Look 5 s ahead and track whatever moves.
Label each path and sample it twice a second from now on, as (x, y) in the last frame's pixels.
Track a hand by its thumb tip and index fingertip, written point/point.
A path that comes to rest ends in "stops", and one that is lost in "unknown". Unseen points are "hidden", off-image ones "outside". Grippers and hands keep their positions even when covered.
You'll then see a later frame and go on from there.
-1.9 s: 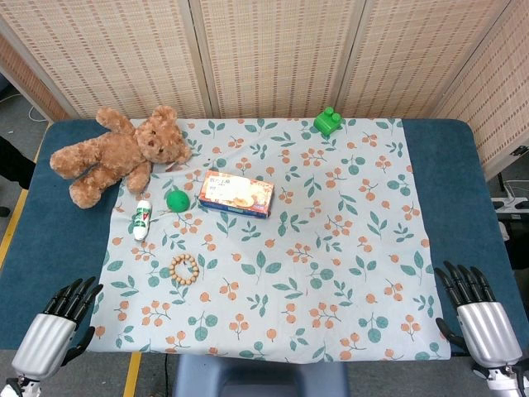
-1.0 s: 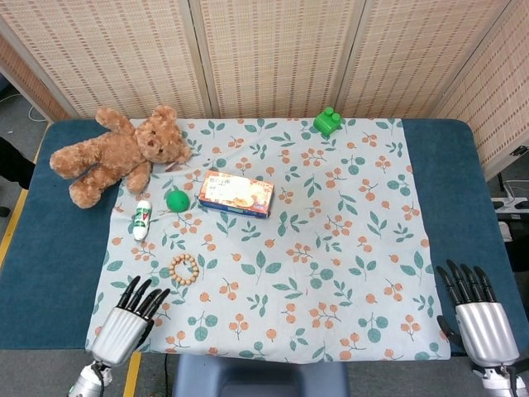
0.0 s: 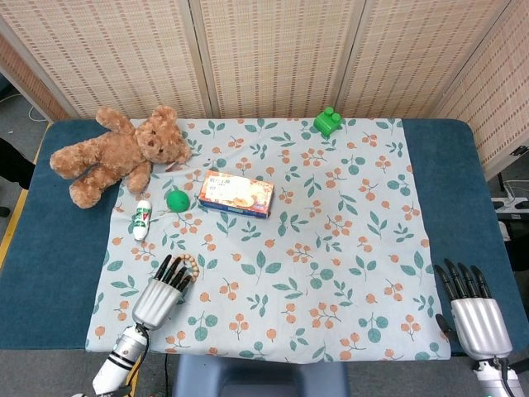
wooden bead bracelet: (184, 269) (184, 269) (184, 269) (182, 271) (181, 272) (181, 272) (179, 272) (175, 271) (172, 263) (153, 234) (166, 236)
left robot hand: (182, 296)/(191, 276) (183, 293)/(190, 273) (181, 289)/(188, 272) (180, 287)/(186, 272) (183, 285)/(188, 274) (185, 284)/(190, 274) (184, 281)/(188, 273) (183, 277)/(187, 269) (183, 265)/(187, 256) (161, 236)/(165, 221) (166, 229)/(170, 229)
right robot hand: (437, 314)/(435, 265) (437, 316)/(435, 266) (435, 318)/(432, 268) (433, 320)/(429, 270) (434, 321)/(430, 271) (434, 322)/(430, 272) (433, 323)/(429, 272) (433, 323)/(429, 273) (434, 324)/(429, 274) stops

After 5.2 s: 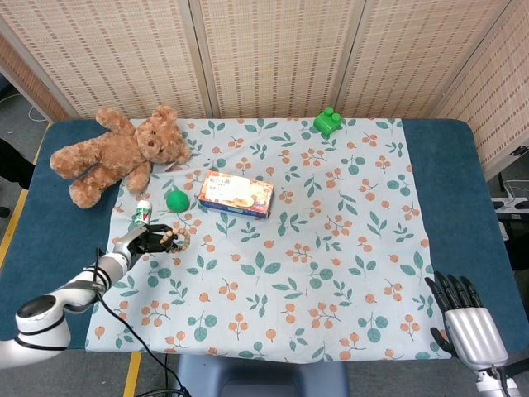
wooden bead bracelet: (175, 240) (172, 224) (162, 218) (158, 214) (160, 214) (159, 216) (159, 218) (164, 224) (166, 227) stops
left robot hand: (171, 229)/(176, 237) (161, 214)/(170, 220) (155, 208)/(164, 214) (152, 205)/(162, 209) (147, 204)/(158, 210) (151, 209)/(160, 211) (153, 213)/(161, 212) (149, 211)/(166, 218) (161, 217)/(170, 224) (169, 222)/(174, 236) (169, 223)/(174, 242)

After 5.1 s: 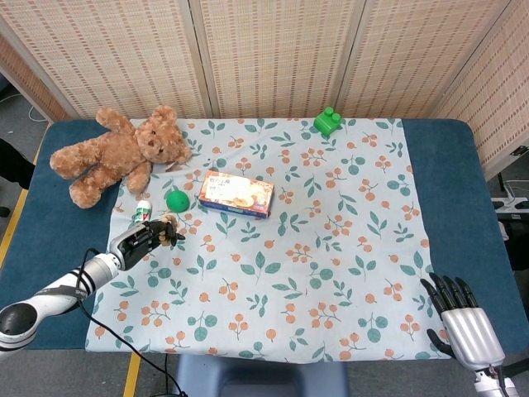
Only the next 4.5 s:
wooden bead bracelet: (168, 230) (163, 231) (168, 234) (172, 233) (172, 235) (172, 236) (172, 238) (175, 240) (184, 258) (192, 270)
left robot hand: (169, 223)/(174, 242) (159, 224)/(172, 244) (166, 228)/(181, 246) (172, 231)/(185, 246) (170, 229)/(181, 248) (172, 231)/(180, 250) (170, 236)/(188, 253) (173, 253)/(191, 254) (180, 273)/(194, 266) (184, 282)/(197, 257)

